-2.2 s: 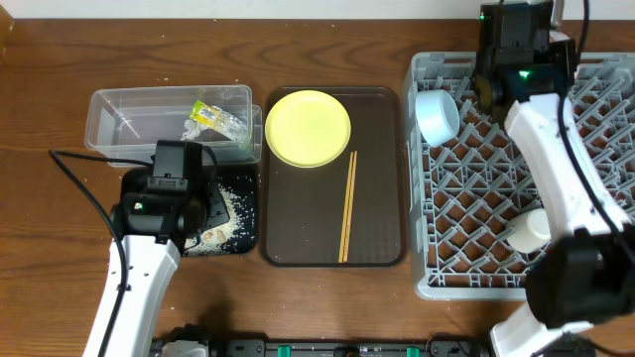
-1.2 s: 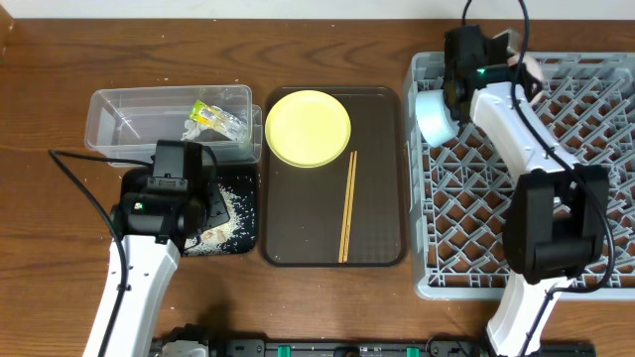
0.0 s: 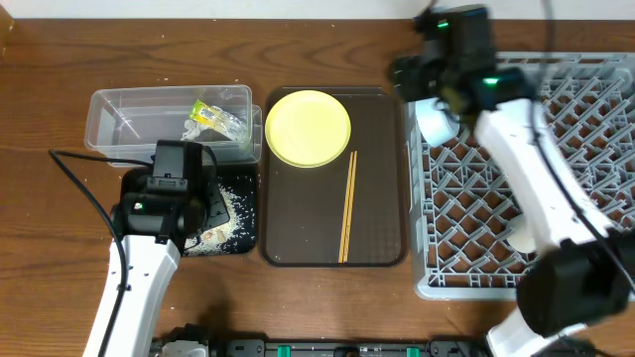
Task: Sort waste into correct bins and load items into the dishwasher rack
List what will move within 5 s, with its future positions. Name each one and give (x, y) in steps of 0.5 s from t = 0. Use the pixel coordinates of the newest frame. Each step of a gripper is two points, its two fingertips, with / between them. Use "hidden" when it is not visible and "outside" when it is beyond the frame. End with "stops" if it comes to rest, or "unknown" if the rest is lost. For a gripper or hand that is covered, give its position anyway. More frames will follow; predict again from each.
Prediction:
wooden chopstick: (350, 206) (350, 206) (352, 206) (360, 207) (361, 207) (365, 207) (366, 207) (366, 204) (387, 189) (435, 196) (436, 209)
robot's right gripper: (377, 78)/(410, 73) (343, 138)/(368, 133) (346, 195)/(372, 193) (347, 205)/(373, 204) (349, 206)/(377, 205) (362, 203)/(390, 202) (368, 208)/(381, 208) (363, 208)/(363, 208) (389, 179)/(389, 179) (437, 194)/(437, 194) (424, 182)/(439, 182)

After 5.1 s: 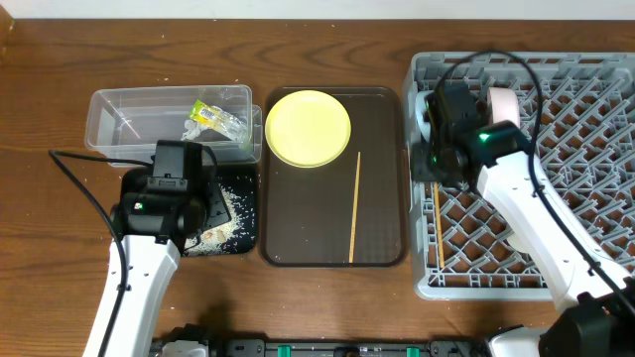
wooden chopstick: (355, 207) (355, 207) (355, 207) (361, 198) (407, 193) (434, 198) (435, 204) stops
yellow plate: (308, 129) (308, 129) (308, 129) (308, 129) (308, 129) (308, 129) (308, 129) (308, 129) (312, 134) (318, 154) (363, 150)
robot's right gripper: (417, 166)/(432, 166) (352, 177)/(373, 172) (344, 215)/(361, 212) (357, 212)/(357, 212) (411, 185)/(411, 185) (430, 195)/(439, 195) (393, 149)/(422, 147) (333, 140)/(363, 136) (337, 150)/(356, 150) (356, 163)/(356, 163) (400, 130)/(400, 130)

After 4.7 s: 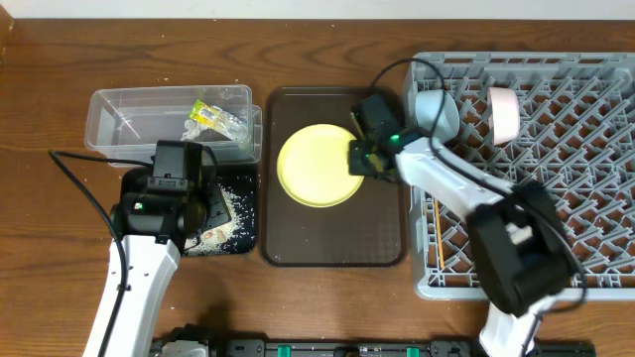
yellow plate: (320, 166) (391, 139) (495, 156) (490, 170) (483, 180) (477, 183) stops
robot's left gripper: (191, 218)/(217, 206) (191, 218)/(217, 206) (191, 218)/(217, 206) (191, 218)/(217, 206) (191, 218)/(217, 206) (188, 217)/(220, 204) (190, 200)/(231, 190) (177, 215)/(222, 205) (167, 237)/(217, 227) stops
robot's right gripper: (365, 160)/(365, 160) (444, 132)/(444, 132) (554, 139)/(554, 139) (545, 155)/(545, 155) (496, 157)/(531, 150) (462, 149)/(513, 145) (493, 139)/(549, 149) (498, 167)/(556, 176) (506, 195)/(570, 203) (502, 217)/(564, 226) (513, 196)/(583, 200)

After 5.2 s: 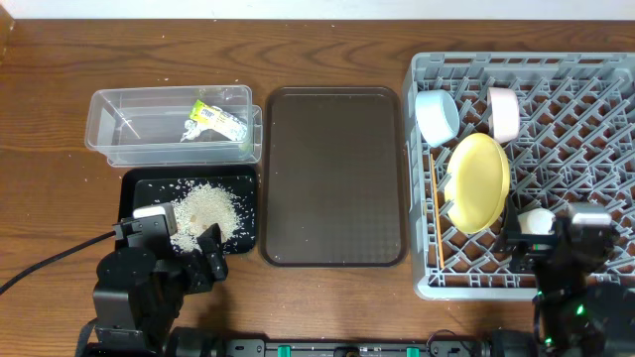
robot's left gripper: (167, 237)/(217, 228) (167, 237)/(217, 228) (167, 237)/(217, 228) (167, 237)/(217, 228) (167, 238)/(217, 228) (166, 244)/(216, 234) (158, 225)/(205, 212) (168, 208)/(212, 198) (173, 207)/(217, 200) stops
robot's right gripper: (507, 196)/(577, 198) (494, 189)/(560, 190) (467, 203)/(523, 200) stops

